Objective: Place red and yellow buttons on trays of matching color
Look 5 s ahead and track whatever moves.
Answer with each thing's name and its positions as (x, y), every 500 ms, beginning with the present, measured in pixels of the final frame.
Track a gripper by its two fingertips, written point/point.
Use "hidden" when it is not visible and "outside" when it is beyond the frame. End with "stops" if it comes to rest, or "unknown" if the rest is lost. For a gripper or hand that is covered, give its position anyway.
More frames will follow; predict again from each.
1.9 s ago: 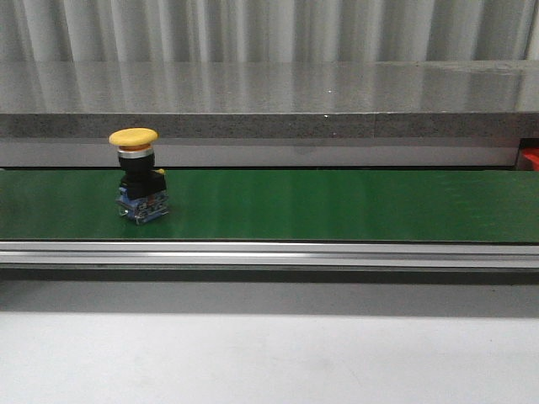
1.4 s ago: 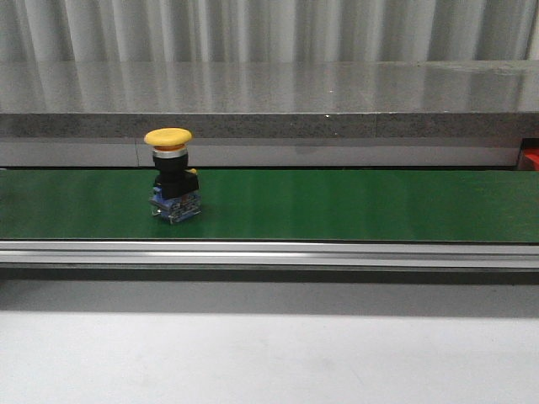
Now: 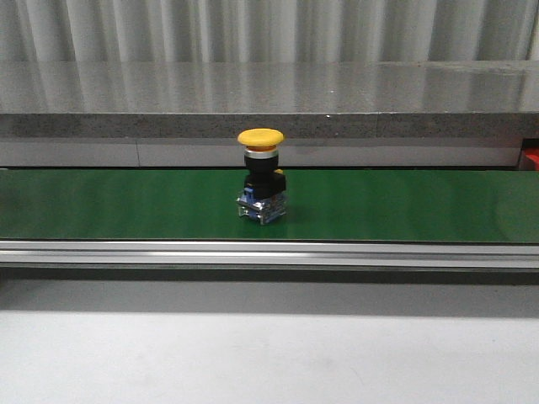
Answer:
yellow push button: (262, 176) (295, 177) (325, 177) (355, 177) (387, 177) (421, 177) (471, 163) (514, 141) hidden hidden hidden
red push button: hidden hidden hidden (24, 170) (44, 170) (74, 170) (107, 170) (140, 170) (170, 170) (200, 171) (229, 171)
robot's right gripper: outside outside outside outside outside (455, 140)/(512, 146) (416, 179)/(445, 178) outside outside outside outside

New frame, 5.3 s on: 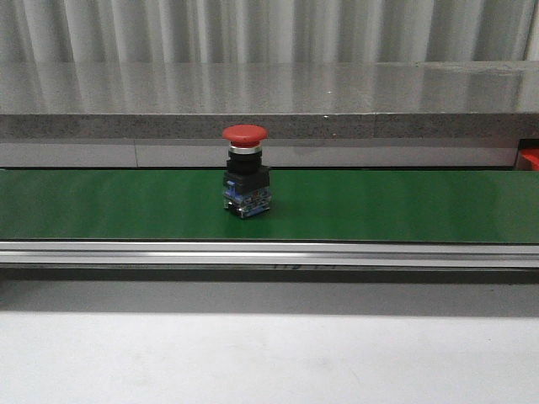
red push button: (247, 171) (279, 172) (309, 172) (341, 172) (376, 163) (399, 151) hidden hidden hidden hidden hidden
robot's right gripper: outside outside (535, 87)/outside (374, 113)/(432, 108) (357, 152)/(385, 148) (444, 69)/(474, 70) outside outside outside outside outside

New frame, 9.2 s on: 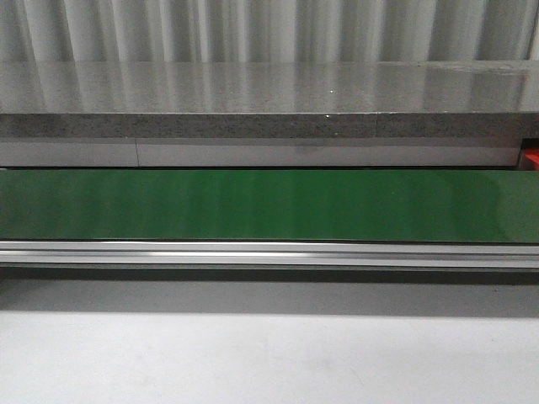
yellow push button: hidden hidden hidden hidden hidden hidden (18, 170) (46, 170) (77, 170) (106, 170) (136, 170)

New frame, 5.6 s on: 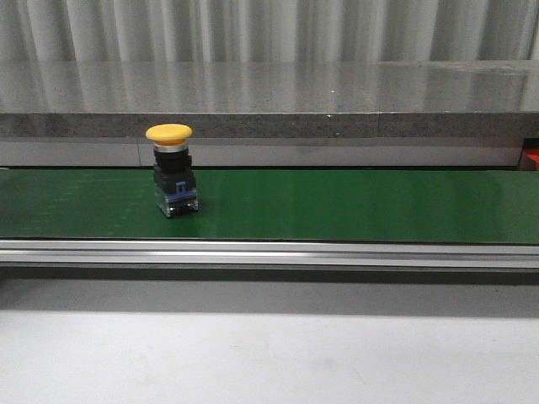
yellow push button: (173, 170) (203, 170) (234, 170) (264, 171) (295, 171) (324, 171) (353, 171) (385, 172) (419, 172) hidden hidden
red push button: hidden hidden hidden hidden (8, 170) (33, 170) (57, 170) (88, 170) (120, 170) (148, 170) (176, 171)
robot's right gripper: outside outside outside outside outside outside outside outside (422, 137)/(472, 133) (457, 120)/(485, 120) outside

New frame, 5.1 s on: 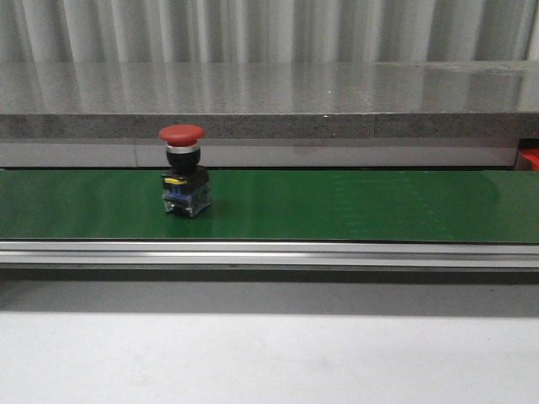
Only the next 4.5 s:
red push button: (184, 171) (215, 171) (246, 171) (278, 171) (309, 171) (344, 171) (377, 171) (412, 172) (504, 72) hidden
robot's right gripper: outside outside outside outside outside outside (452, 91)/(493, 95) (394, 147)/(426, 145) (456, 65)/(481, 65) outside

